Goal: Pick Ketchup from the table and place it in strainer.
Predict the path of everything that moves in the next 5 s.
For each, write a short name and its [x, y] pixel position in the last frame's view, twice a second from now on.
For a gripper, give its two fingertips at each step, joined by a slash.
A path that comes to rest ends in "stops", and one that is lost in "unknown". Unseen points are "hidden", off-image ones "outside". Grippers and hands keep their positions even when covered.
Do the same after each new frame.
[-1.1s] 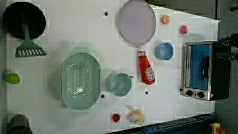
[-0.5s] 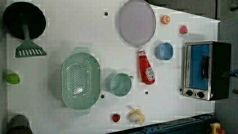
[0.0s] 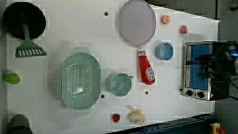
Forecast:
red ketchup bottle: [147, 68] [147, 68] [146, 68] [146, 68] [147, 68] [157, 67] [183, 56] [148, 63] [98, 83] [83, 86] [82, 86]
black robot gripper: [186, 63]/[198, 74] [164, 68]/[175, 71] [151, 71]/[161, 69] [145, 72]/[156, 70] [142, 74]/[153, 71] [150, 74]/[163, 72] [175, 66]/[191, 68] [139, 73]/[155, 75] [89, 92]/[104, 93] [79, 94]/[95, 94] [100, 84]/[117, 87]

